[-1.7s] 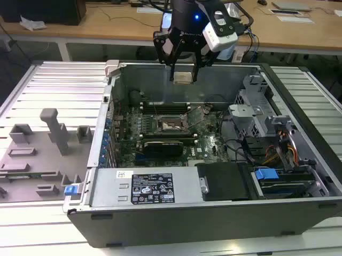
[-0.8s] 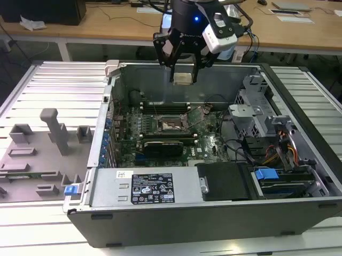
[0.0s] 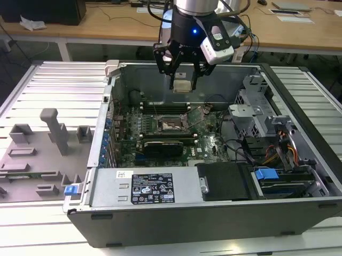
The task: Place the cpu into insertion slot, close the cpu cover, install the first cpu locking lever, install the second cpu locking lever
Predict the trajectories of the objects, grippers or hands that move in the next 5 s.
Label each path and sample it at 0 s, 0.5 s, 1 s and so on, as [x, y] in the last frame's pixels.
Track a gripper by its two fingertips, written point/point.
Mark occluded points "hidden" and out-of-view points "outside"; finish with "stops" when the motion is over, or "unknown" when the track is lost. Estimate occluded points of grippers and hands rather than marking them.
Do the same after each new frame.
silver square CPU chip: [182, 86] [182, 90] [181, 94] [181, 97] [181, 99] [179, 101] [177, 103] [176, 105] stops
gripper: [192, 89]/[173, 89] [191, 93]/[173, 92] [190, 97]/[173, 96] [190, 98]/[172, 98] [189, 100]/[172, 100] [188, 102]/[171, 102] [186, 105]/[169, 105] [184, 107]/[167, 107] [184, 108]/[168, 108] stops

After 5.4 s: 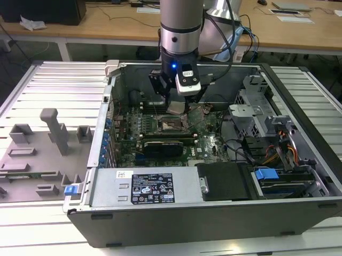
silver square CPU chip: [176, 108] [176, 108] [176, 109] [176, 110] [176, 111] [176, 111] [176, 112] [176, 113] stops
gripper: [185, 111]/[169, 107] [186, 112]/[170, 108] [186, 114]/[171, 108] [186, 115]/[172, 108] [185, 117]/[173, 109] [185, 118]/[174, 109] [184, 119]/[175, 109] [183, 120]/[176, 110] [182, 121]/[177, 110] [181, 123]/[178, 111] [180, 123]/[178, 112]

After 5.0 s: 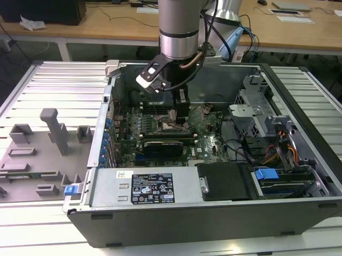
silver square CPU chip: [177, 115] [177, 115] [176, 116] [175, 117] [174, 117] [173, 118] [173, 118] [172, 119] stops
gripper: [180, 123]/[178, 112] [180, 122]/[178, 111] [179, 123]/[177, 112] [178, 125]/[176, 114] [177, 125]/[175, 114] [176, 125]/[174, 114] [175, 125]/[174, 114] [175, 126]/[173, 115] [174, 126]/[173, 115] [174, 127]/[172, 117] [173, 128]/[172, 118]

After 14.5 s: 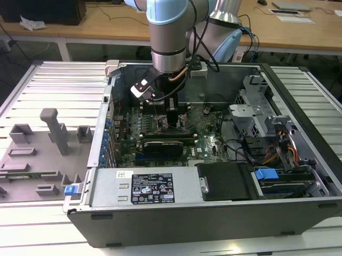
gripper: [172, 128]/[171, 115] [172, 129]/[171, 116] [172, 129]/[171, 117] [172, 127]/[171, 120] [172, 123]/[172, 123] [172, 123]/[172, 123] [172, 123]/[172, 123] [172, 124]/[172, 124] [172, 124]/[172, 124] [172, 124]/[172, 124] [172, 121]/[172, 121]

